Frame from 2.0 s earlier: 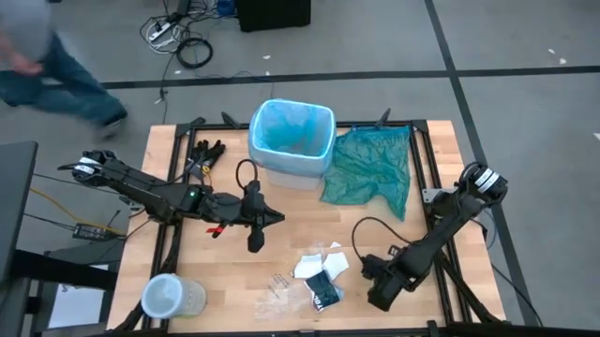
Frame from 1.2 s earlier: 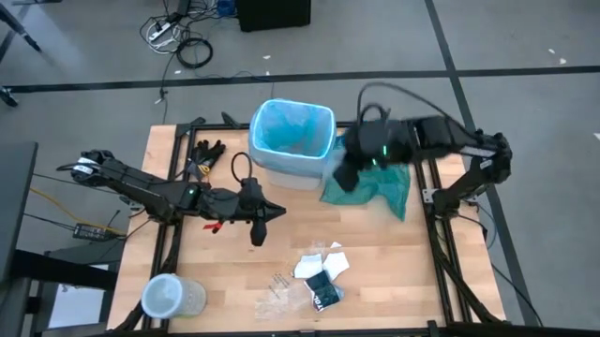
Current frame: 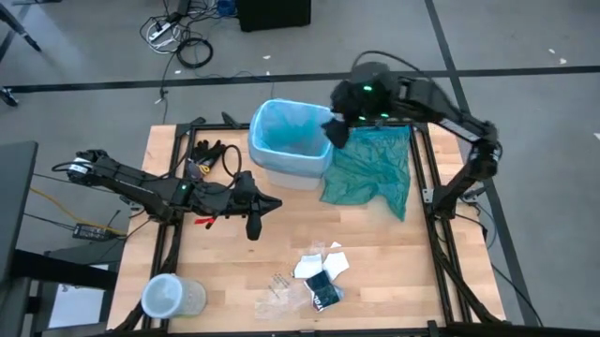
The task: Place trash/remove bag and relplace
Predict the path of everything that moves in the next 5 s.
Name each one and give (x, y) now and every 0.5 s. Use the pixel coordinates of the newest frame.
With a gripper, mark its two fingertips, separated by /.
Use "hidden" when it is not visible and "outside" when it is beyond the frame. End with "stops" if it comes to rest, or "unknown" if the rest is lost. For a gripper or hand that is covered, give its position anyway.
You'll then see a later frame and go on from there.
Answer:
robot's right gripper: (319, 129)/(327, 115) (345, 225)/(348, 208) (328, 256)/(334, 242) (336, 248)/(344, 235) (330, 253)/(338, 241) (347, 242)/(347, 242) (334, 218)/(334, 218) (319, 139)/(319, 139) (305, 137)/(306, 135) (303, 143)/(307, 129) (329, 242)/(329, 227)

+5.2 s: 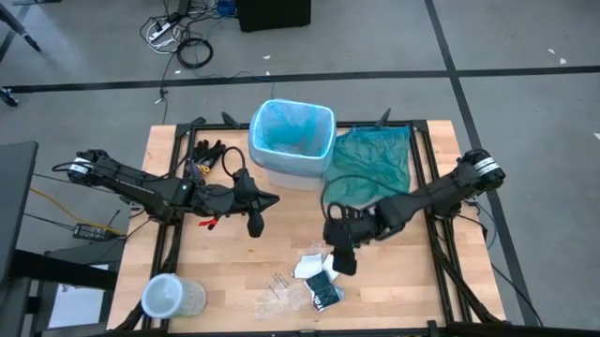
robot's left gripper: (279, 198)/(280, 200) (278, 199)/(279, 201) (278, 199)/(278, 201) (278, 199)/(278, 201) (278, 202)/(279, 204) (279, 206)/(279, 208) (279, 206)/(279, 208) (284, 219)/(285, 221) (296, 242)/(296, 244) (304, 251)/(304, 252) (303, 253)/(303, 254)
robot's right gripper: (330, 255)/(332, 240) (334, 267)/(340, 254) (339, 266)/(345, 257) (348, 253)/(348, 253) (346, 261)/(350, 256) (345, 265)/(358, 257) (347, 263)/(351, 260) (341, 252)/(341, 252) (343, 247)/(344, 247) (337, 263)/(338, 262) (330, 284)/(336, 276)

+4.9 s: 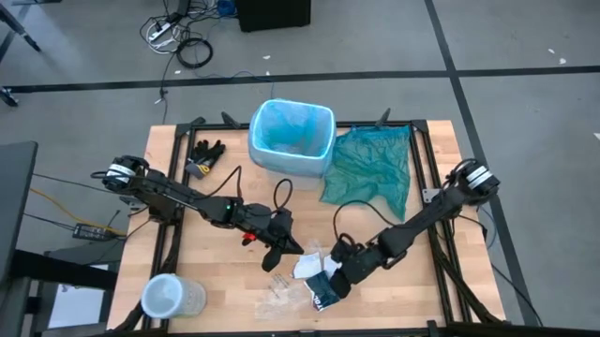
torn white paper piece: (334, 266) (332, 266) (330, 267) (339, 248) (348, 231) (347, 238) stops
dark printed wrapper: (323, 290) (324, 287) (325, 283) (334, 259) (338, 223) (312, 161) hidden hidden hidden hidden hidden
robot's left gripper: (303, 253)/(303, 254) (304, 251)/(303, 253) (304, 251)/(303, 252) (303, 252)/(303, 253) (305, 250)/(304, 251) (304, 233)/(304, 234) stops
robot's right gripper: (331, 282)/(336, 275) (329, 282)/(334, 275) (328, 281)/(329, 280) (349, 245)/(349, 245) (344, 220)/(344, 220) (321, 148)/(321, 148) (308, 121)/(308, 121) (319, 132)/(324, 125) (365, 213)/(372, 207) (345, 240)/(352, 239) (348, 251)/(355, 251)

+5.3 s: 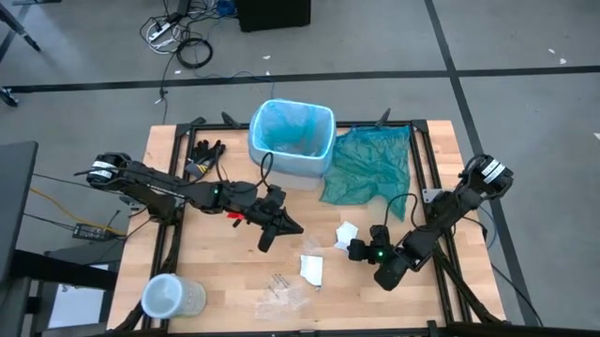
torn white paper piece: (346, 237) (345, 237) (341, 236) (328, 235) (312, 199) (301, 134) (308, 153) stops
robot's left gripper: (303, 231)/(303, 232) (303, 231)/(303, 233) (303, 231)/(303, 233) (303, 233)/(302, 234) (290, 216)/(290, 217) (259, 176)/(259, 177) (260, 180)/(260, 181) stops
robot's right gripper: (347, 251)/(353, 252) (349, 248)/(356, 249) (343, 245)/(350, 245) (333, 243)/(333, 243) (320, 210)/(320, 210) (310, 144)/(310, 144) (309, 139)/(315, 133) (316, 250)/(319, 239) (309, 237)/(312, 227) (308, 249)/(312, 238) (314, 243)/(315, 242)

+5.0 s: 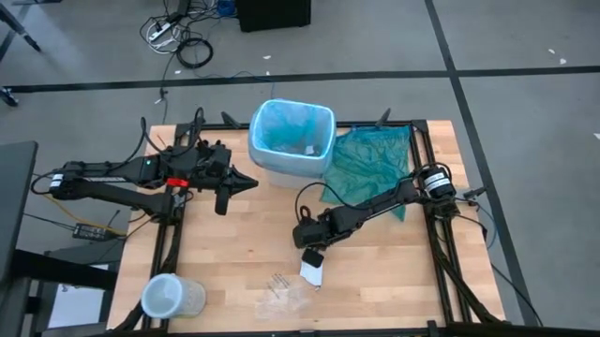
rectangular white paper piece: (311, 271) (311, 271) (311, 271) (311, 271) (311, 271) (311, 271) (311, 271) (312, 269) (312, 267) (310, 266) (299, 224)
small clear plastic scrap: (304, 248) (308, 210) (308, 141) hidden hidden hidden hidden hidden hidden hidden hidden
robot's right gripper: (314, 243)/(315, 242) (311, 219)/(311, 219) (318, 140)/(318, 140) (309, 134)/(310, 132) (312, 173)/(315, 161) (321, 249)/(323, 237) (316, 259)/(320, 250) (318, 262)/(322, 253) (321, 261)/(322, 259) (316, 256)/(316, 256) (307, 214)/(307, 214)

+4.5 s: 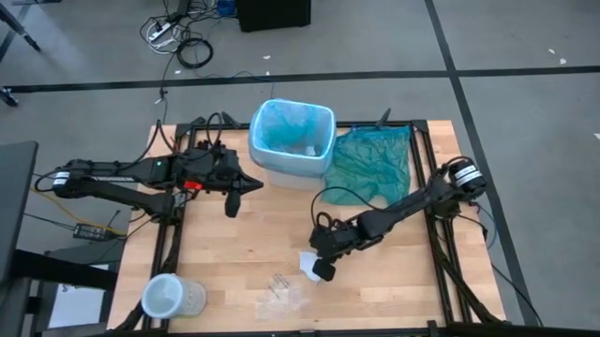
rectangular white paper piece: (310, 266) (299, 224) (301, 194) (303, 164) (304, 152) stops
robot's left gripper: (263, 185)/(264, 186) (263, 185)/(263, 186) (263, 185)/(263, 186) (263, 186)/(263, 187) (265, 239)/(265, 241) (259, 259)/(258, 261) (256, 281)/(255, 283) (254, 266)/(254, 267) (258, 277)/(259, 280) (264, 280)/(266, 284) (263, 286)/(267, 291)
robot's right gripper: (316, 256)/(316, 256) (307, 214)/(307, 214) (312, 128)/(312, 128) (314, 119)/(316, 116) (320, 156)/(323, 143) (354, 188)/(356, 176) (385, 210)/(390, 198) (385, 233)/(391, 222) (378, 245)/(384, 235) (374, 248)/(380, 240) (372, 249)/(378, 241)

